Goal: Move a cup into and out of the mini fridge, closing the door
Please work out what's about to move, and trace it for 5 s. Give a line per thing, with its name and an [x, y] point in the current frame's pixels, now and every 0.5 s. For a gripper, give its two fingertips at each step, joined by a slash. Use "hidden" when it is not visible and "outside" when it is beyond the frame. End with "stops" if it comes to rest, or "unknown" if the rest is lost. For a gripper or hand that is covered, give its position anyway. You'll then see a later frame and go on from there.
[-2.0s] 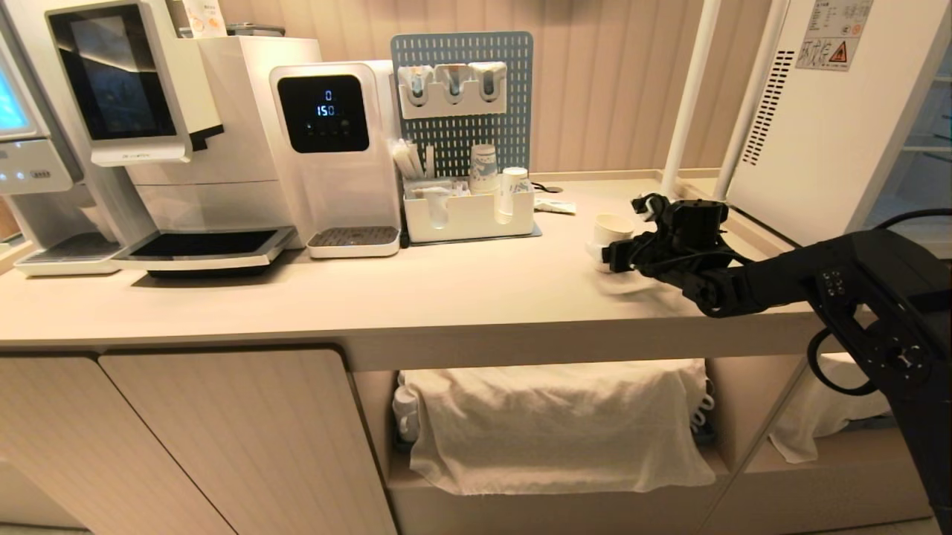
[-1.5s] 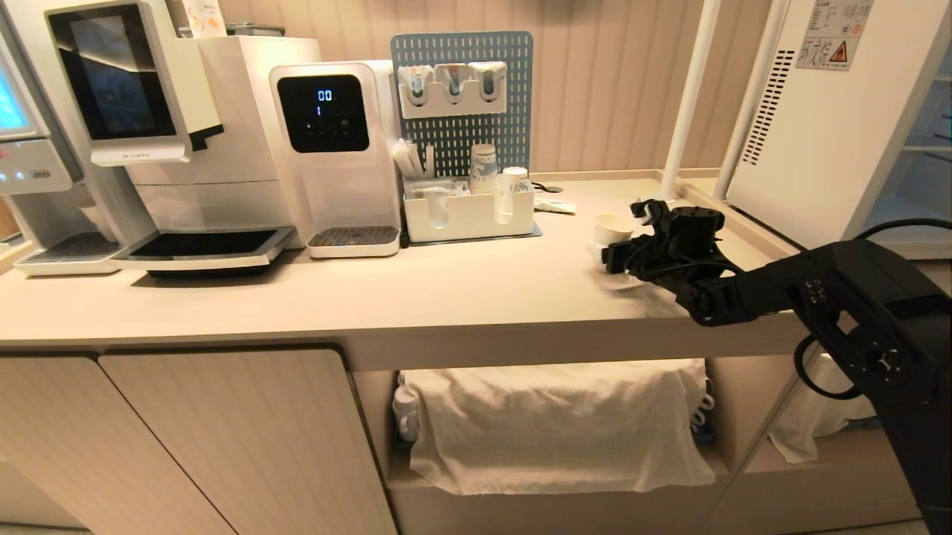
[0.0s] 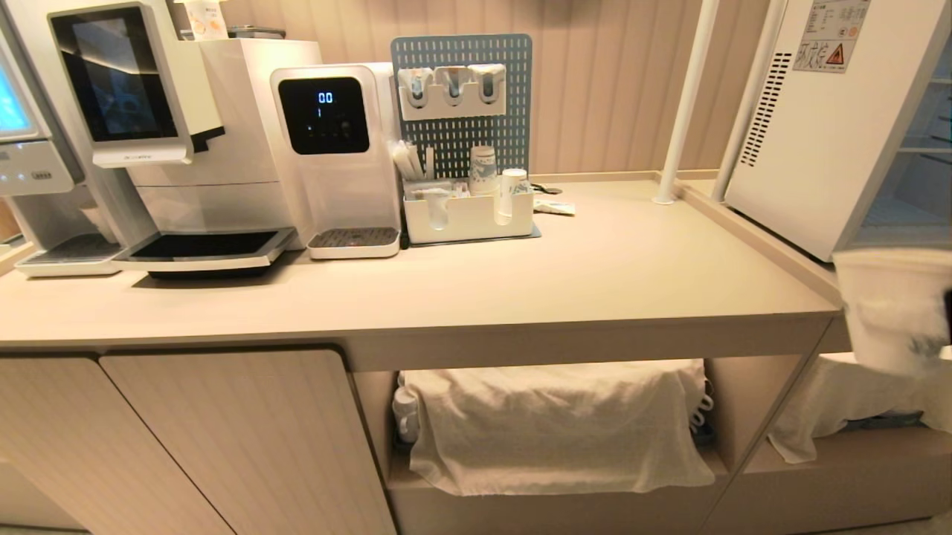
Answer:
white-framed glass mini fridge door: hidden hidden hidden hidden hidden hidden [929, 222] [910, 190] [890, 168] [873, 163] [864, 164]
robot's right gripper: [853, 305]/[888, 296] outside outside outside outside outside outside outside outside outside outside

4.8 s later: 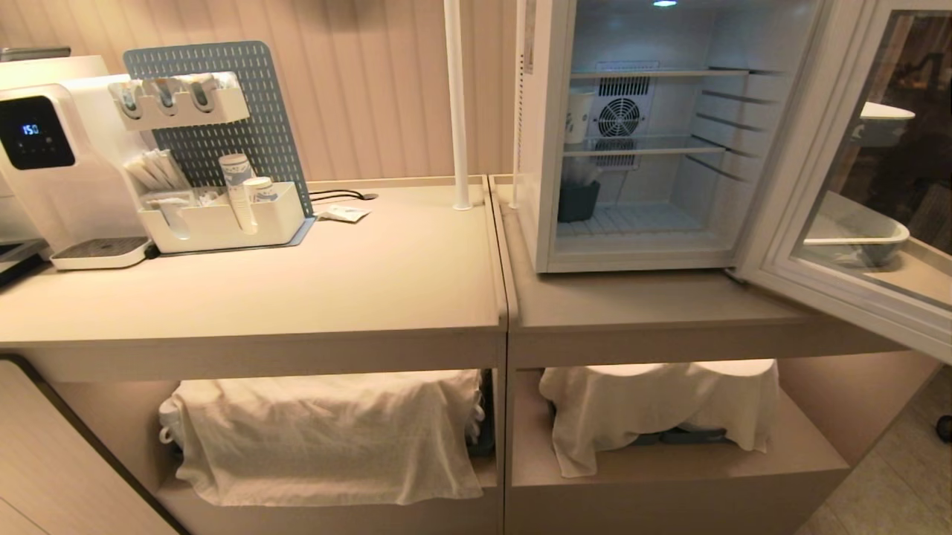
white paper cup with blue print: hidden hidden [843, 139] [694, 209] [668, 188] [659, 203] [654, 210] stops
robot's right gripper: outside outside [785, 140]/[809, 158] [661, 207]/[684, 209] [647, 182]/[668, 181] [642, 203]/[663, 200] [636, 195]/[656, 192] [636, 210]/[655, 206] [633, 207]/[652, 203] [630, 210]/[651, 206] [621, 212]/[659, 204]

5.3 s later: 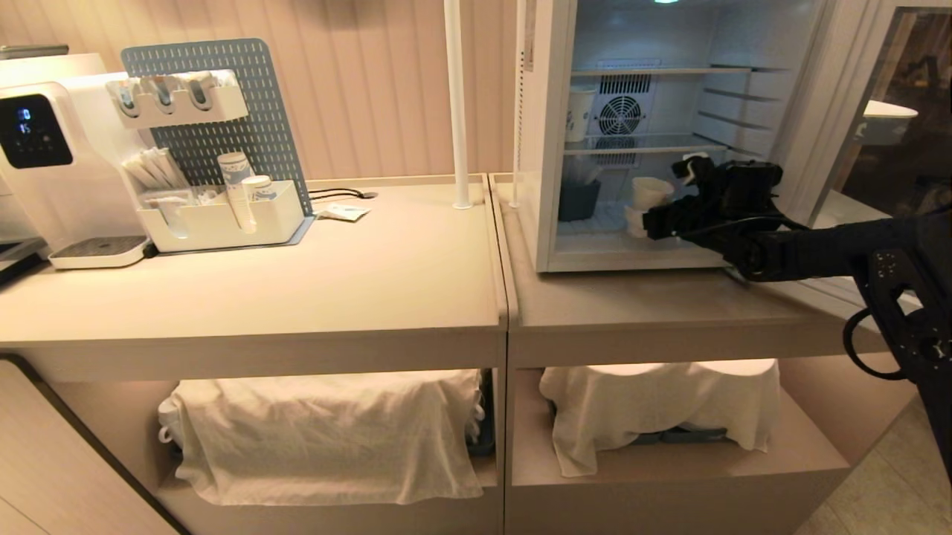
white paper cup with blue print: [649, 207] [649, 207] [649, 207] [649, 207] [648, 207] [647, 208] [647, 208] [647, 208] [647, 208] [646, 209] [601, 211]
white-framed glass mini fridge door: [866, 163] [866, 163] [866, 163] [866, 163] [866, 163] [866, 163] [866, 163] [866, 163] [866, 163] [863, 165] [838, 167]
robot's right gripper: [626, 206]/[668, 197] [654, 223]/[704, 213] [698, 217]/[728, 212] [850, 273]/[853, 273] outside outside outside outside stops

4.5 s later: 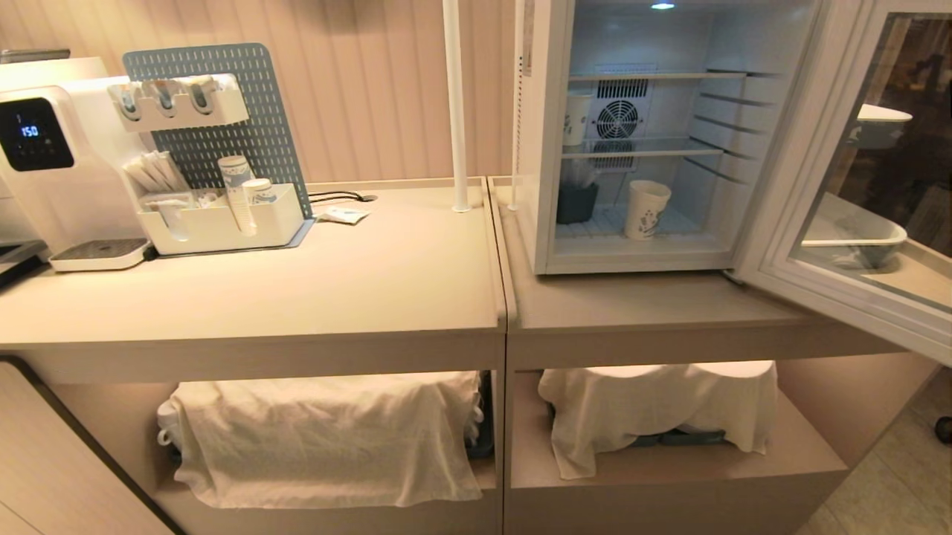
white paper cup with blue print: [646, 210] [598, 211] [550, 212] [500, 214] [483, 214] stops
white-framed glass mini fridge door: [863, 165] [836, 167] [809, 169] [775, 171] [760, 171] stops
robot's right gripper: outside outside outside outside outside outside outside outside outside outside [914, 192]/[917, 192]

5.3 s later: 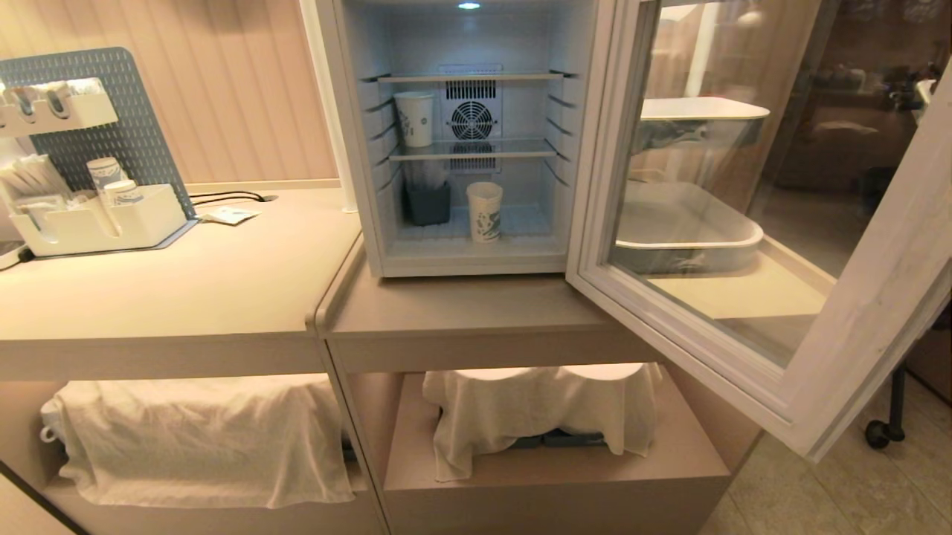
white-framed glass mini fridge door: [754, 175] [743, 182] [705, 197] [603, 202] [534, 195] [521, 191] [503, 172] [478, 146] [470, 137] stops
robot's right gripper: [883, 191]/[886, 191] [837, 192]/[840, 191] [728, 195]/[731, 195] [647, 191]/[650, 191] [657, 171]/[659, 172] [607, 135]/[609, 135] [514, 142]/[516, 142] [574, 193]/[575, 192] [780, 233]/[782, 233] outside outside

